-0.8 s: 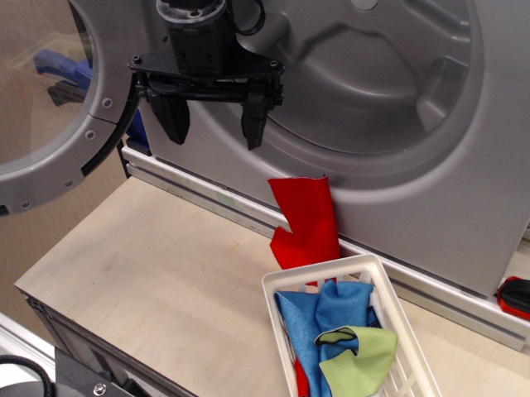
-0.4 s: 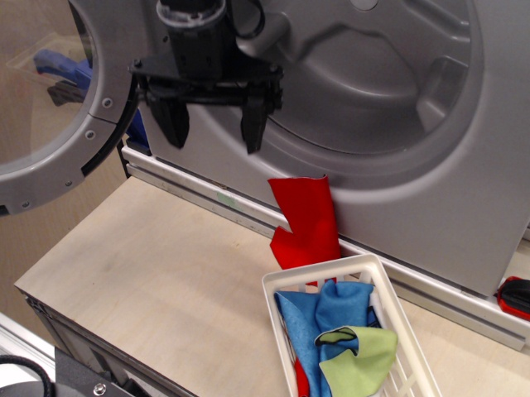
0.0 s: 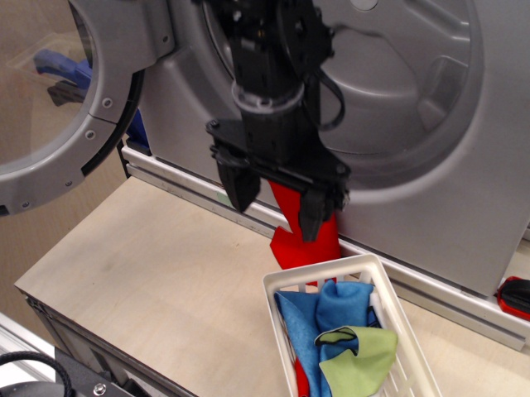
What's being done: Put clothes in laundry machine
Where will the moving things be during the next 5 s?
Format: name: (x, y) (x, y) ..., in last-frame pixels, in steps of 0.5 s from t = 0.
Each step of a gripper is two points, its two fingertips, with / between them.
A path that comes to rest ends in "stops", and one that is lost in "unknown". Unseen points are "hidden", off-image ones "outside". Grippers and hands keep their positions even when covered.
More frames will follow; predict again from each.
blue cloth: (323, 327) (323, 327) (323, 330) (322, 338) (321, 346) (321, 341) (320, 336) (302, 282) (273, 167) (282, 106) (316, 91)
green cloth: (358, 361) (358, 361) (357, 362) (357, 366) (356, 371) (359, 360) (362, 350) (352, 276) (319, 140) (323, 76) (354, 68)
red cloth: (305, 374) (305, 374) (306, 375) (308, 377) (310, 379) (311, 371) (312, 362) (294, 300) (263, 178) (273, 115) (310, 101)
grey cloth: hidden hidden hidden hidden hidden hidden (360, 387) (344, 343) (324, 217) (331, 149) (357, 133)
folded green cloth with black trim: hidden hidden hidden hidden hidden hidden (310, 366) (310, 366) (326, 363) (333, 361) (333, 361)
black robot gripper: (241, 211)/(310, 241) (274, 266)/(329, 312) (297, 306)/(342, 360) (306, 323)/(345, 373) (315, 341)/(348, 387) (321, 337)/(345, 367) (327, 332)/(342, 347) (311, 267)/(327, 280) (275, 139)/(294, 149) (280, 76)/(299, 86) (314, 66)/(332, 75)

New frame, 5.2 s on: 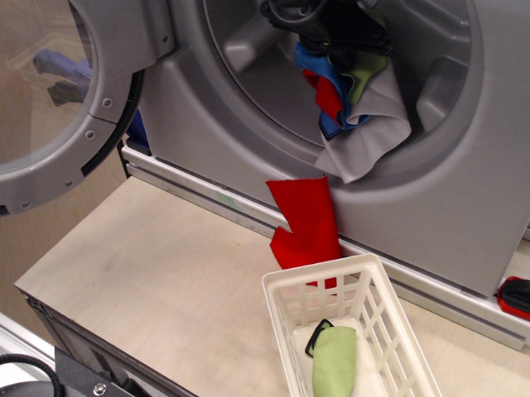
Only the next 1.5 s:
blue cloth: (330, 84) (331, 88) (321, 91) (298, 81)
green cloth: (366, 65) (368, 70) (362, 81) (343, 68)
red cloth: (325, 95) (327, 101) (316, 108) (304, 111)
black robot gripper: (327, 61)/(344, 70) (327, 64)/(351, 74) (303, 64)/(360, 78) (301, 48)/(372, 60)

